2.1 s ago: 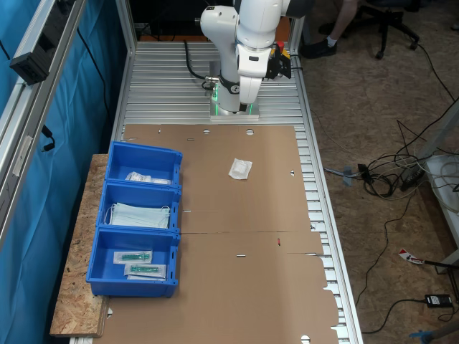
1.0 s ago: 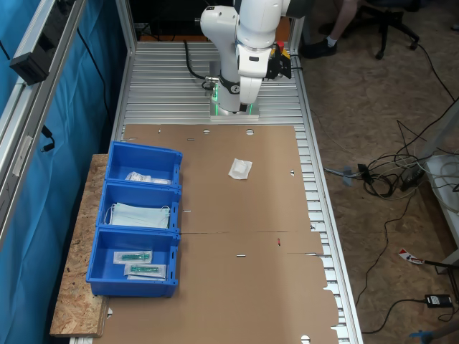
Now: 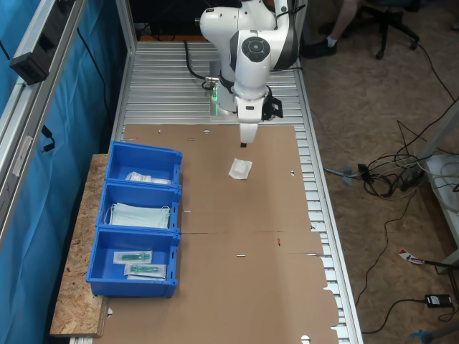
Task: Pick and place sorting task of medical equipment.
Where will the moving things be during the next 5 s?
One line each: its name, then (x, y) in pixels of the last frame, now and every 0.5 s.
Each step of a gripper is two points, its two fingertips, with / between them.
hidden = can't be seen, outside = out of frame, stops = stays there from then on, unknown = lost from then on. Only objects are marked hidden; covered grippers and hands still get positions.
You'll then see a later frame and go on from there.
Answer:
gripper: (243, 147)/(243, 127) (242, 158)/(242, 139) (243, 170)/(242, 151) (244, 176)/(243, 159) (244, 178)/(243, 160) (242, 178)/(242, 161) stops

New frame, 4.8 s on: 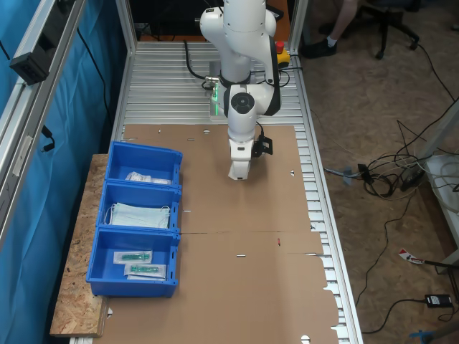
white gauze packet: (240, 169) (240, 169) (239, 167) (239, 166) (236, 151) (228, 134) (210, 128) (189, 131) (172, 137) (163, 149) (154, 161)
gripper: (240, 179)/(240, 161) (240, 179)/(240, 161) (240, 176)/(240, 165) (240, 171)/(240, 168) (238, 158)/(238, 154) (232, 139)/(232, 135) (205, 122)/(207, 119) (178, 122)/(180, 118) (175, 144)/(178, 141) (168, 162)/(171, 159) (153, 164)/(156, 161)

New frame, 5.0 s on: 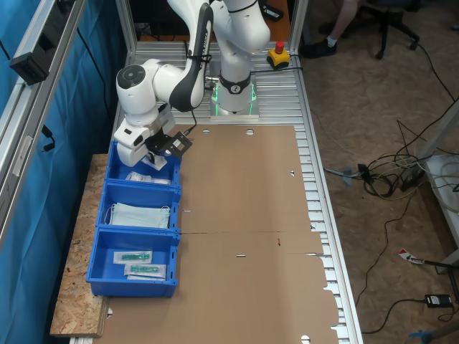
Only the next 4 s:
white gauze packet: (154, 161) (150, 161) (147, 161) (147, 161) (147, 162) (148, 163) (152, 167) (156, 171) (158, 173)
gripper: (153, 164)/(156, 161) (146, 163)/(150, 160) (146, 164)/(150, 161) (146, 164)/(150, 161) (146, 164)/(150, 161) (144, 166)/(152, 159) (141, 168)/(154, 157) (144, 169)/(161, 153) (170, 154)/(184, 135)

